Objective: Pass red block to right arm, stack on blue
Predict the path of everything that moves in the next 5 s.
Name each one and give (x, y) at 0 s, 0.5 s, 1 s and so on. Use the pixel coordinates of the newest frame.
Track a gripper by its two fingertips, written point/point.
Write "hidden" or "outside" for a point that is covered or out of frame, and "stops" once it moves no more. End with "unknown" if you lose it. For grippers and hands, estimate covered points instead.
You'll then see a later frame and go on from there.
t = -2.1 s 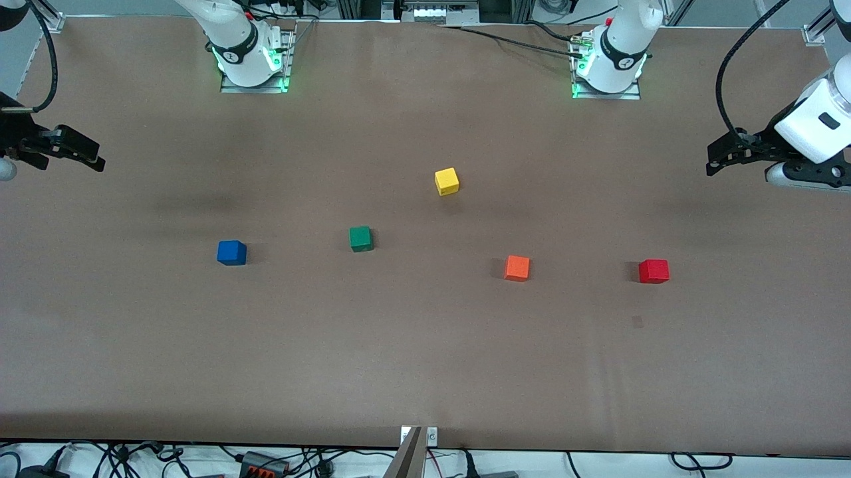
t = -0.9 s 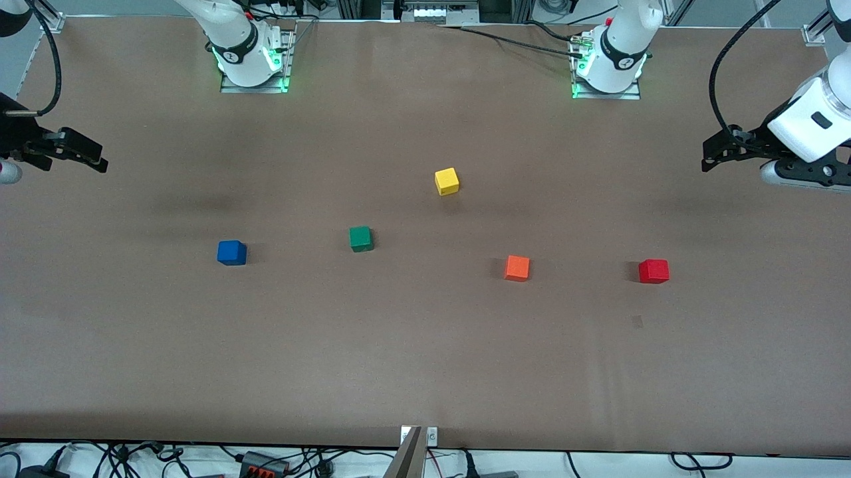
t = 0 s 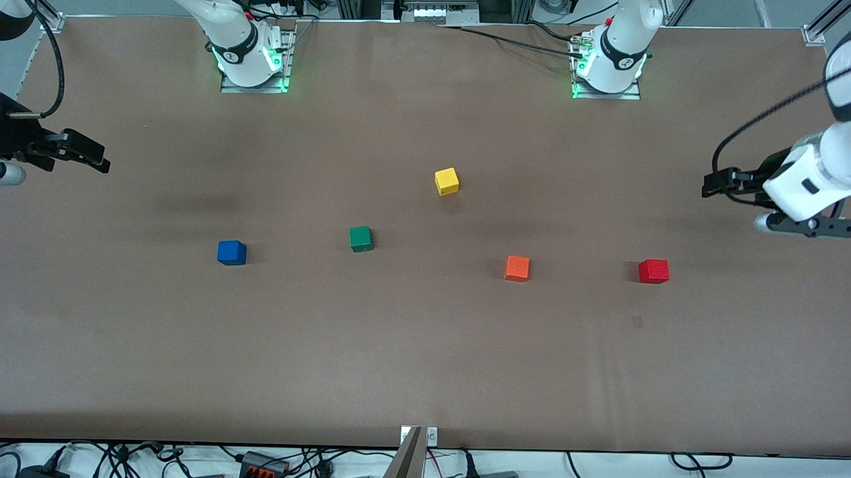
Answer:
red block: (653, 271) (653, 271) (653, 271) (653, 271) (653, 271) (657, 268) (645, 260) (599, 253) (522, 243) (450, 231) (413, 223)
robot's left gripper: (704, 194)/(752, 198) (674, 253)/(715, 256) (647, 267)/(685, 270) (641, 273)/(676, 277) (643, 275)/(664, 278) (647, 272)/(669, 278) (634, 249)/(654, 261) (589, 241)/(600, 263) (515, 229)/(517, 257) (434, 220)/(438, 249) (404, 214)/(409, 243)
robot's right gripper: (54, 166)/(105, 168) (56, 166)/(106, 168) (56, 166)/(107, 168) (56, 166)/(107, 168) (57, 166)/(107, 168) (71, 166)/(121, 166) (133, 179)/(175, 175) (224, 194)/(248, 190) (276, 211)/(285, 210) (294, 214)/(294, 215) (311, 212)/(301, 217)

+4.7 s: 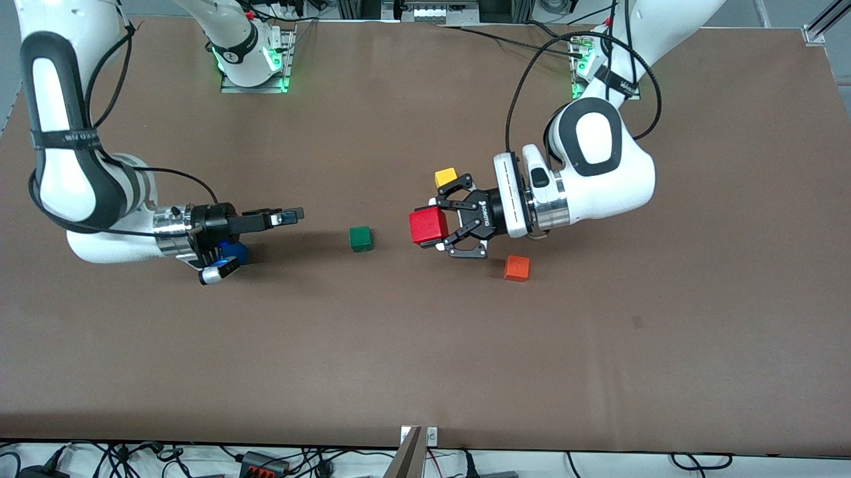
red block: (427, 226) (403, 222) (403, 222) (404, 222) (404, 222) (405, 223) (406, 223) (407, 225) (405, 230) (389, 242) (362, 245)
robot's left gripper: (417, 215)/(422, 244) (393, 212)/(398, 240) (392, 212)/(397, 240) (393, 213)/(398, 241) (393, 213)/(399, 241) (393, 213)/(399, 242) (394, 214)/(399, 242) (394, 215)/(400, 244) (398, 205)/(407, 252) (415, 214)/(426, 263) (457, 211)/(461, 260)
robot's right gripper: (303, 212)/(298, 216) (317, 211)/(305, 214) (346, 210)/(337, 208) (372, 215)/(369, 211) (390, 215)/(387, 213) (401, 219)/(398, 218) (410, 217)/(408, 216) (414, 218)/(412, 216) (411, 220)/(410, 219) (395, 231)/(394, 229) (360, 238)/(369, 232)

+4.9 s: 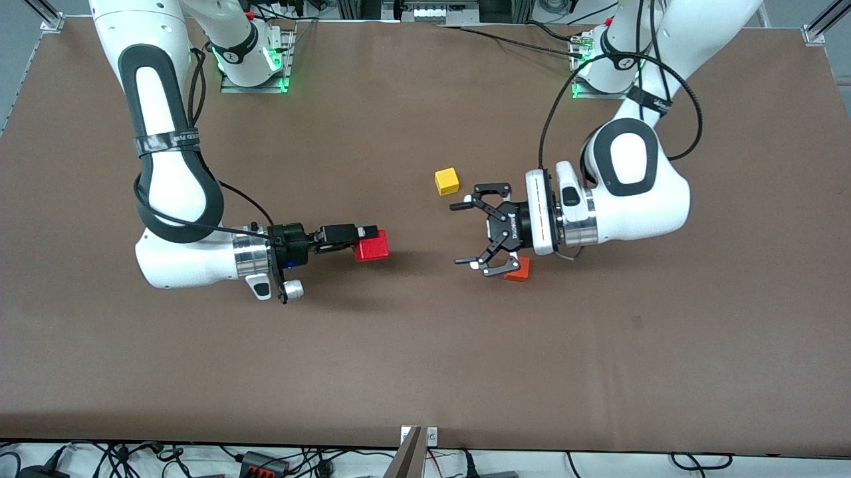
red block: (371, 244) (306, 246) (246, 244) (208, 236) (213, 237) (215, 242) (213, 247) (216, 247) (220, 246) stops
robot's left gripper: (451, 210)/(456, 260) (483, 219)/(488, 264) (541, 229)/(556, 269) (636, 218)/(664, 253) (699, 208)/(748, 227) (707, 200)/(763, 206) (709, 184)/(764, 190) (706, 180)/(760, 186) stops
robot's right gripper: (368, 237)/(376, 231) (296, 242)/(313, 234) (229, 240)/(250, 231) (191, 230)/(213, 223) (209, 224)/(231, 220) (201, 236)/(223, 233) (200, 241)/(222, 240) (206, 239)/(227, 239) stops

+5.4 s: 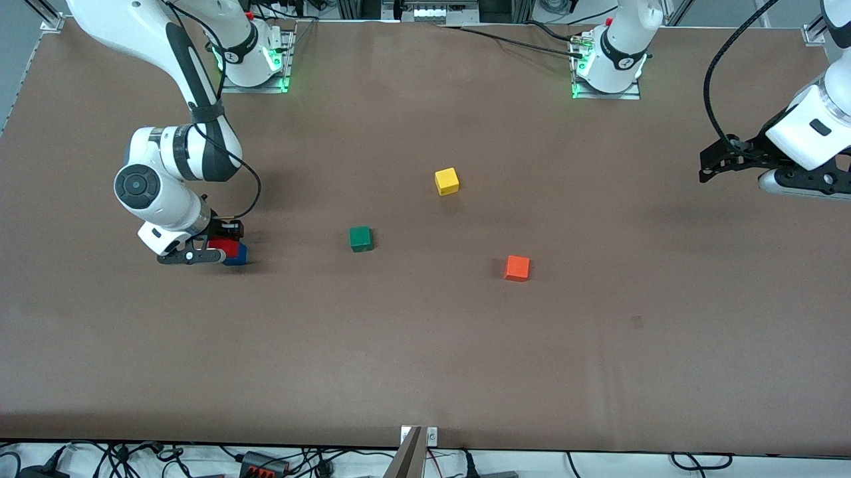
robot's right gripper: (210, 238)/(234, 238) (191, 237)/(229, 236) (145, 239)/(191, 239) (91, 226)/(142, 229) (64, 224)/(117, 228) (25, 206)/(78, 211) (47, 196)/(98, 200) (60, 178)/(110, 182) (51, 177)/(102, 180) (56, 178)/(107, 180) (55, 170)/(106, 172)

